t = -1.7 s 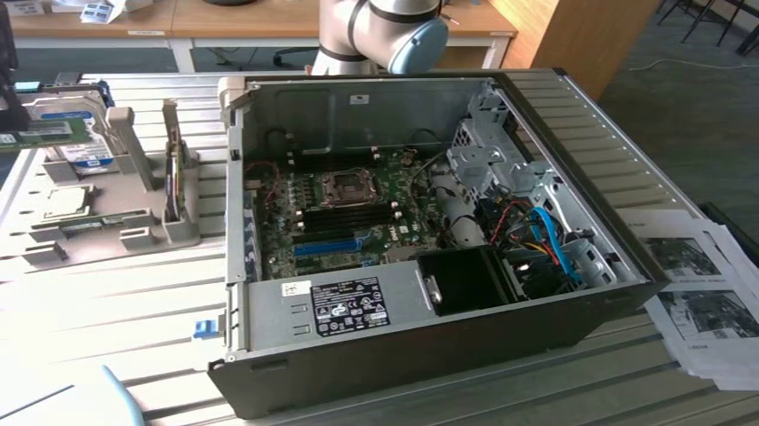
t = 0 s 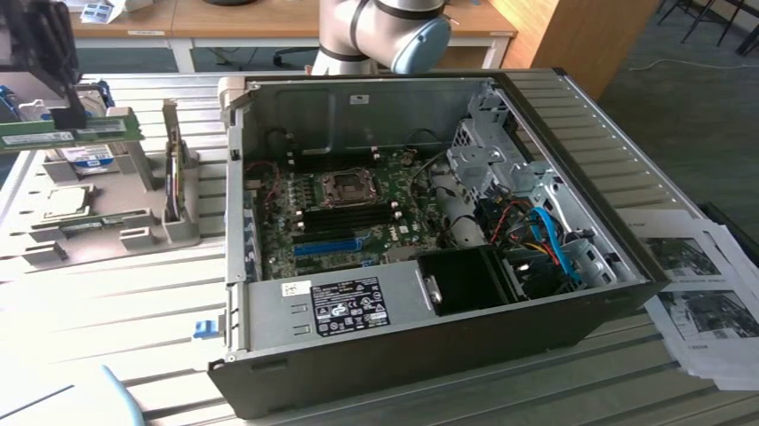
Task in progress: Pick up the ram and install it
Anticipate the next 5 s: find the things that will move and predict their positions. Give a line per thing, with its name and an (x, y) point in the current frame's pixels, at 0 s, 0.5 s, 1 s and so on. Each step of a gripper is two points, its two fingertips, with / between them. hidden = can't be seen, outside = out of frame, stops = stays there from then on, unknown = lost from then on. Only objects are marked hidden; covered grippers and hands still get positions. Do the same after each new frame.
green RAM stick: (63, 133) (77, 132) (90, 131) (106, 130) (126, 129) (145, 129) (164, 128) (184, 128) (202, 127) (221, 126) (239, 126)
black robot gripper: (69, 128)/(72, 123) (87, 127)/(90, 123) (104, 127)/(107, 122) (123, 126)/(125, 122) (141, 125)/(144, 121) (160, 124)/(162, 120) (179, 123)/(181, 119) (197, 123)/(199, 118) (216, 122)/(218, 118) (235, 120)/(236, 117) (254, 120)/(255, 116)

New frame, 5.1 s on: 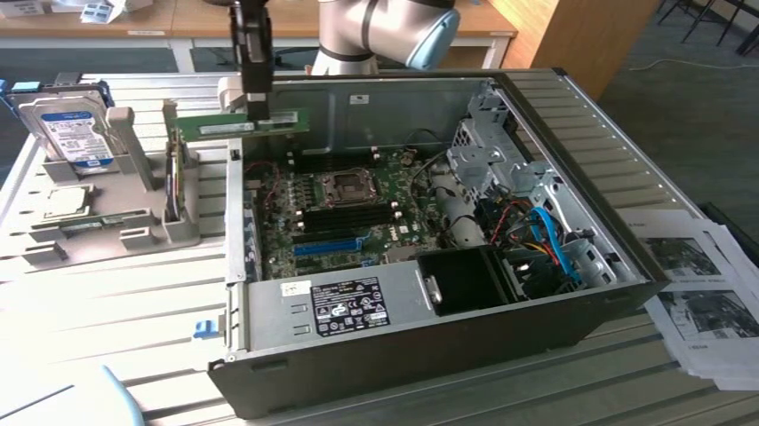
green RAM stick: (243, 125) (259, 125) (275, 124) (293, 123) (310, 122) (325, 122) (336, 122) stops
black robot gripper: (257, 120)/(259, 116) (275, 119)/(276, 115) (293, 119)/(293, 114) (311, 118)/(311, 114) (327, 117)/(327, 112) (342, 116)/(342, 112) (353, 116)/(352, 111) stops

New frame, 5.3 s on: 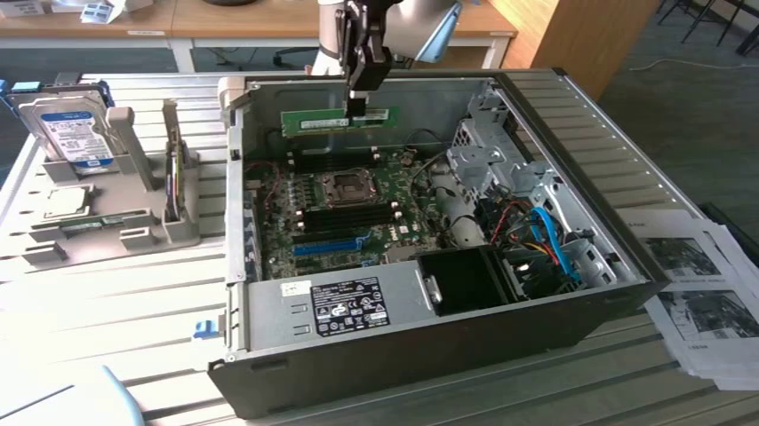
green RAM stick: (339, 122) (339, 122) (339, 125) (339, 128) (338, 132) (338, 136) (338, 139) (338, 143) (338, 146) stops
black robot gripper: (356, 116)/(356, 112) (356, 118)/(356, 113) (356, 120)/(355, 115) (356, 123)/(355, 118) (355, 127)/(355, 123) (355, 131)/(354, 127) (354, 134)/(353, 131) (354, 138)/(353, 134) (353, 141)/(353, 137) stops

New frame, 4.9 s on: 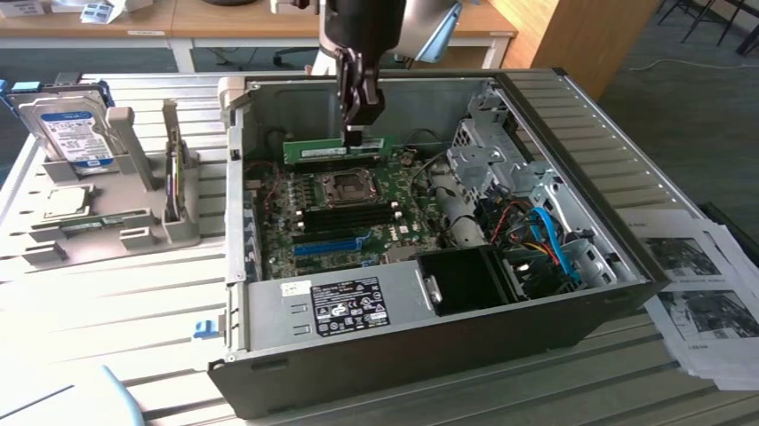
green RAM stick: (338, 150) (338, 152) (338, 154) (337, 156) (337, 159) (337, 162) (337, 165) (337, 168) (337, 170) (337, 174) (336, 177)
black robot gripper: (353, 146)/(352, 142) (353, 148)/(352, 144) (352, 151)/(352, 146) (352, 153)/(351, 148) (352, 156)/(351, 151) (352, 159)/(351, 154) (352, 162)/(350, 157) (351, 164)/(350, 161) (351, 168)/(350, 163) (350, 171)/(350, 168) (350, 175)/(349, 171)

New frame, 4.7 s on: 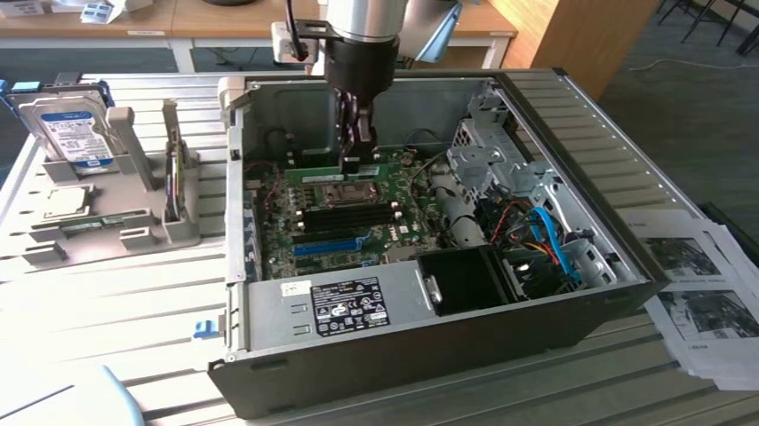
green RAM stick: (337, 175) (336, 179) (336, 182) (336, 185) (336, 188) (338, 188) (340, 187) (342, 187) (343, 189) stops
black robot gripper: (350, 173)/(350, 169) (350, 176)/(349, 172) (350, 180)/(349, 175) (349, 183)/(349, 179) (349, 186)/(349, 182) (351, 186)/(351, 182) (354, 186)/(354, 181) (356, 186)/(356, 181) (357, 188)/(357, 184) (356, 191)/(356, 187) (356, 194)/(356, 190)

